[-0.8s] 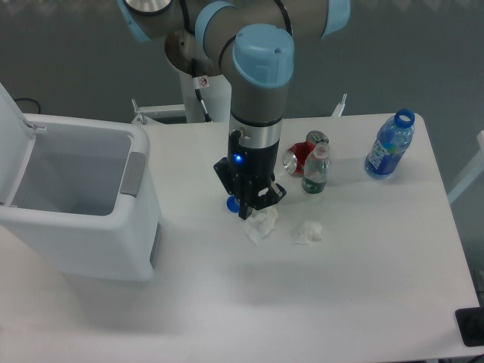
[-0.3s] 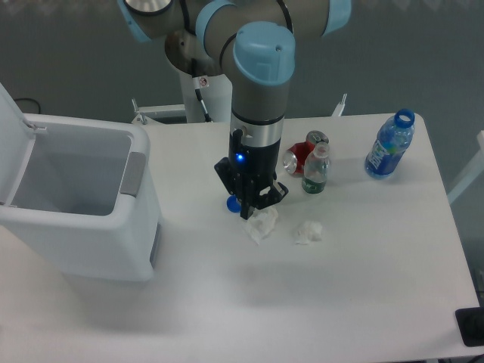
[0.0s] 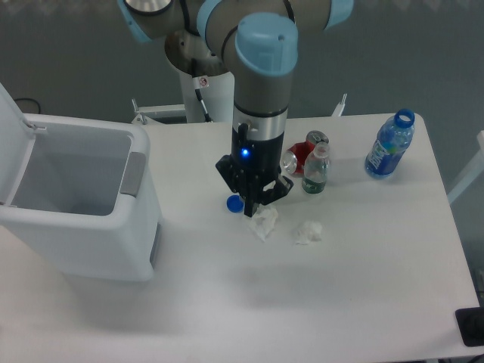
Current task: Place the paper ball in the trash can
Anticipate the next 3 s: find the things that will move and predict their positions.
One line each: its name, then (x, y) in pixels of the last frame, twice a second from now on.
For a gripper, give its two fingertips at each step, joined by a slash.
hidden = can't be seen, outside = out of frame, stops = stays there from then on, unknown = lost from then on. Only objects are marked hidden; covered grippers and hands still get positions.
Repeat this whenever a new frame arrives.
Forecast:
crumpled white paper ball: (260, 221) (256, 199) (214, 166) (124, 156) (73, 154) (86, 189) (93, 209)
gripper: (252, 212)/(252, 212) (252, 188)/(252, 188) (213, 151)/(213, 151) (122, 139)/(122, 139) (72, 133)/(72, 133) (78, 141)/(44, 125) (93, 141)/(43, 116)

